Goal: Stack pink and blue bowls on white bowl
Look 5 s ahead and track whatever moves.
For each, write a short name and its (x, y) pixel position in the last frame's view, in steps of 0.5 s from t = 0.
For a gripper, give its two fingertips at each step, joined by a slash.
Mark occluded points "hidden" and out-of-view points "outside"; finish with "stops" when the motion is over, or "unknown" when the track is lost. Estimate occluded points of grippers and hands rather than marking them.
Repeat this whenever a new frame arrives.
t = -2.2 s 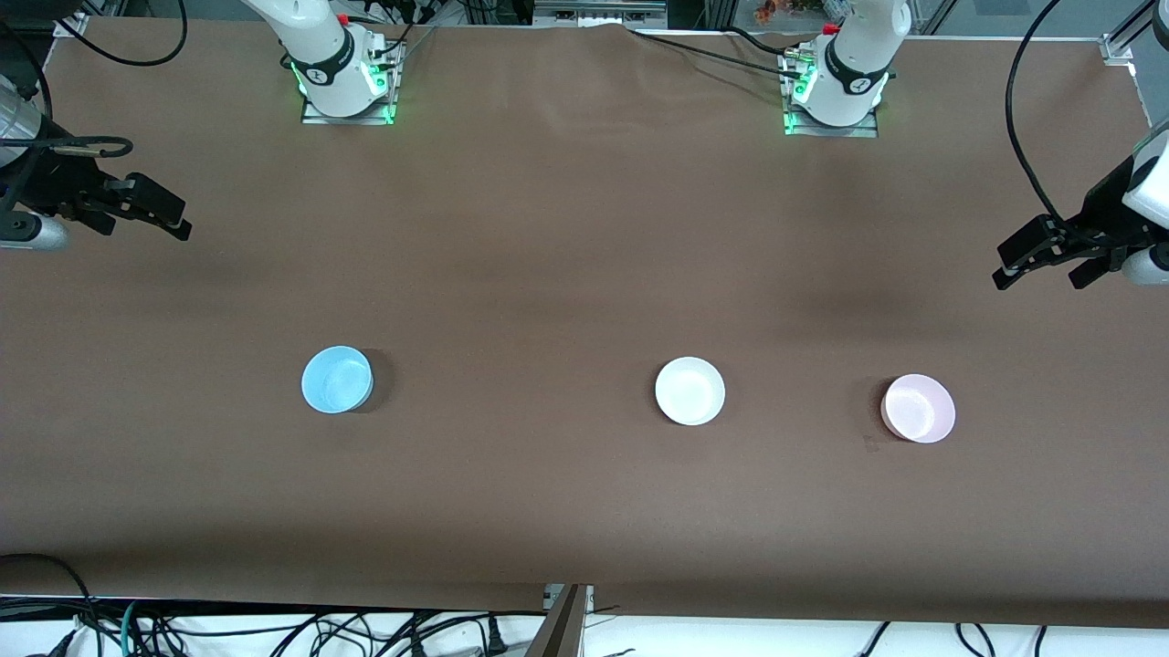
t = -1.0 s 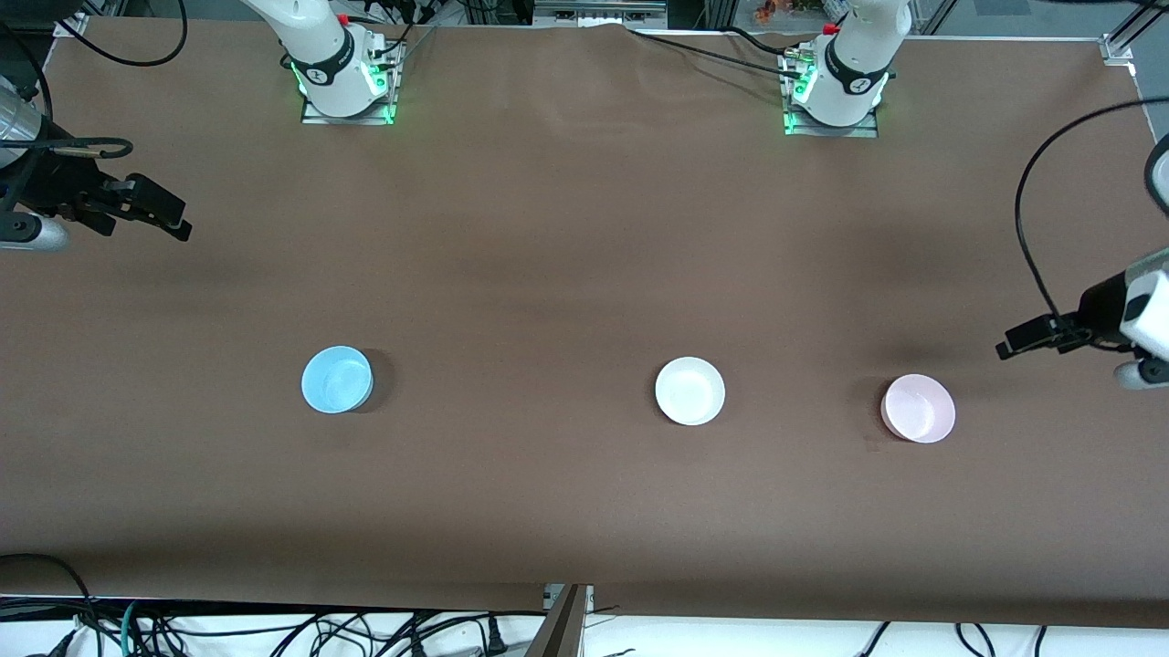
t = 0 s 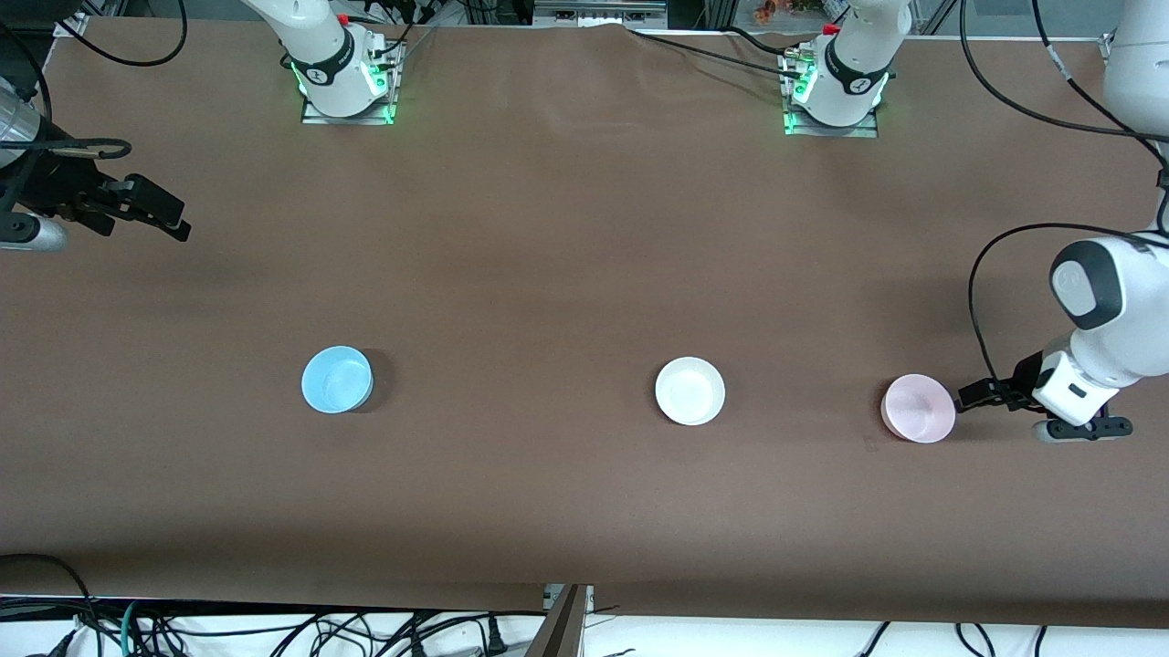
robot's left gripper: (959, 408)/(1007, 405) (946, 411)/(995, 409) (934, 414)/(982, 409) (932, 412)/(973, 408) (936, 412)/(962, 409) (944, 412)/(951, 411) (940, 414)/(954, 412) (942, 415)/(956, 414) stops

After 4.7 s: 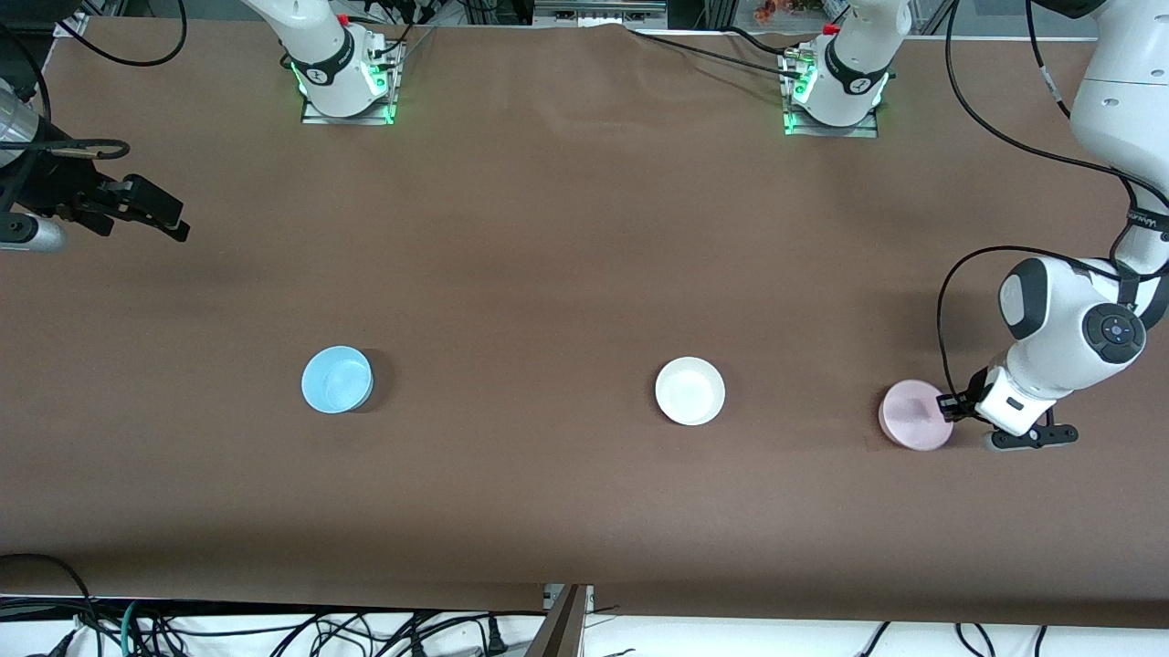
pink bowl: (915, 414) (917, 418) (895, 430) (838, 422) (780, 413) (722, 404) (712, 396) (703, 388) stops
robot's left gripper: (946, 417)/(952, 416) (950, 417)/(951, 417) (930, 425)/(931, 424) (875, 429)/(876, 428) (804, 409)/(805, 409) (749, 388)/(750, 388) (739, 365)/(741, 364) (718, 361)/(719, 360) (721, 362)/(722, 361) (721, 367)/(722, 366) (724, 372)/(726, 372)
robot's right gripper: (112, 230)/(182, 235) (113, 231)/(182, 236) (113, 231)/(183, 237) (113, 231)/(183, 236) (119, 231)/(189, 236) (120, 231)/(190, 236) (120, 231)/(190, 236) (120, 231)/(190, 236) (139, 247)/(208, 250) (192, 287)/(256, 289) (231, 344)/(289, 346)

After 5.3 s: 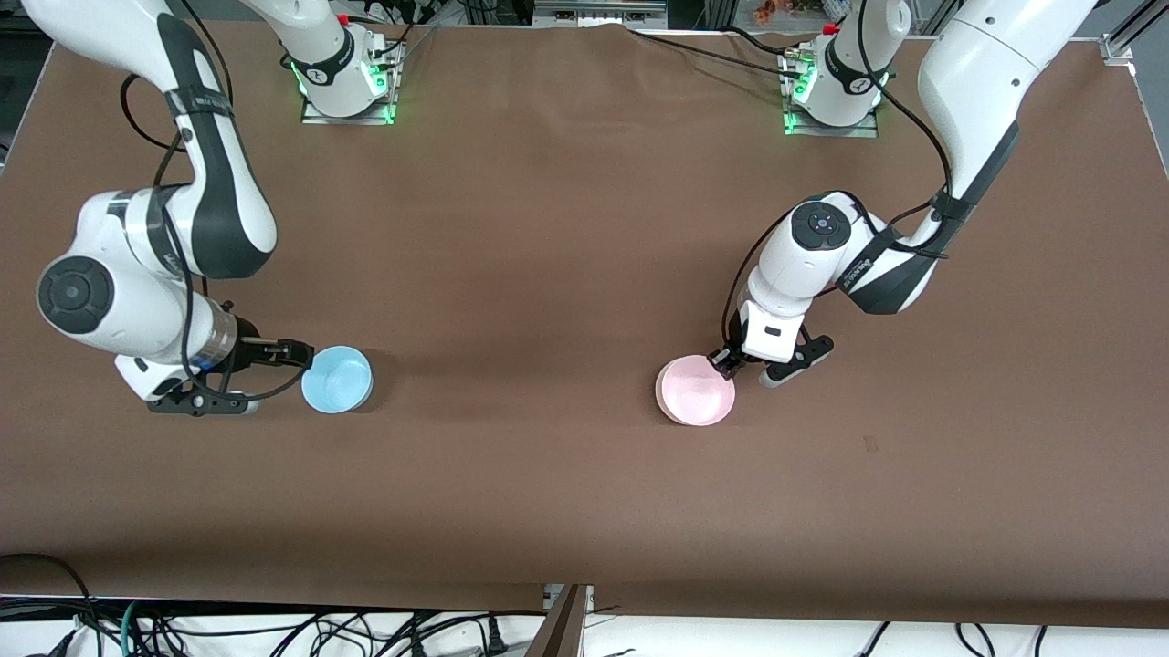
blue bowl: (338, 380) (338, 380) (338, 380) (338, 380) (338, 380) (338, 380) (338, 380) (338, 380) (338, 380) (371, 381) (422, 383)
robot's left gripper: (724, 374)/(725, 374) (724, 374)/(725, 374) (723, 374)/(724, 374) (723, 374)/(724, 374) (720, 376)/(726, 372) (723, 375)/(723, 375) (726, 384)/(727, 384) (753, 403)/(753, 403) (782, 399)/(782, 399) (883, 399)/(883, 398) (1006, 371)/(1007, 371)
robot's right gripper: (250, 362)/(305, 363) (261, 377)/(314, 378) (268, 388)/(315, 388) (281, 387)/(315, 387) (293, 385)/(317, 385) (299, 384)/(313, 385) (276, 389)/(320, 391) (247, 386)/(299, 387) (277, 387)/(320, 388) (299, 389)/(310, 389) (332, 390)/(332, 390)

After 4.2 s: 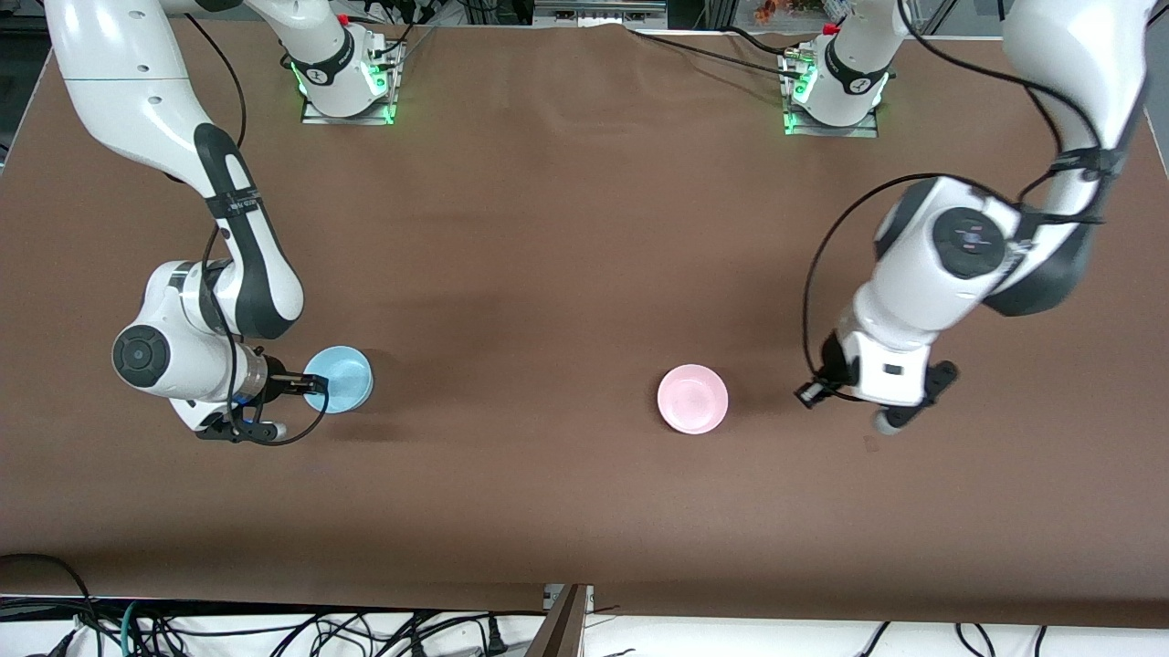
blue bowl: (338, 380) (389, 382) (441, 384) (514, 388) (619, 396) (679, 391) (690, 387) stops
robot's left gripper: (806, 401)/(807, 400) (936, 395)/(937, 395) (1023, 351)/(1024, 350) (1056, 295)/(1060, 295) (1047, 278)/(1099, 277) (1050, 273)/(1130, 274) stops
robot's right gripper: (286, 388)/(321, 389) (305, 391)/(306, 391) (361, 389)/(362, 389) (500, 367)/(501, 367) (593, 381)/(593, 381) (661, 371)/(662, 372) (670, 367)/(671, 367) (667, 374)/(668, 375) stops

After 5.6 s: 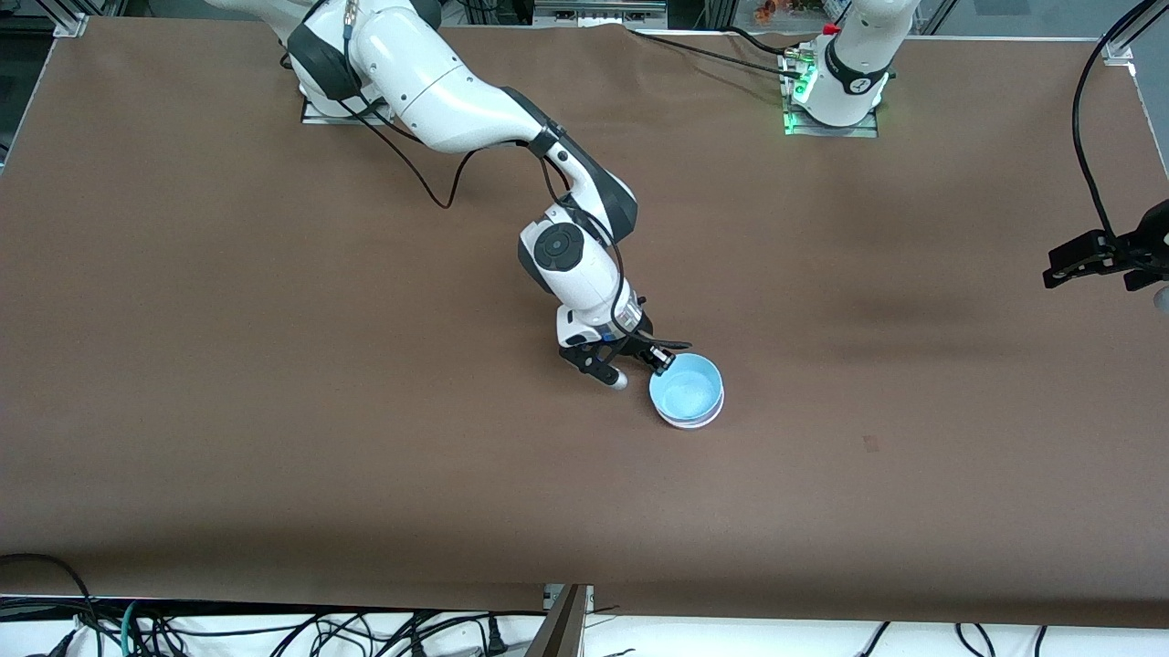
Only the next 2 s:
robot's right gripper: (659, 371)/(659, 372) (644, 360)/(667, 373) (593, 361)/(638, 386) (419, 354)/(473, 379) (251, 276)/(313, 292)

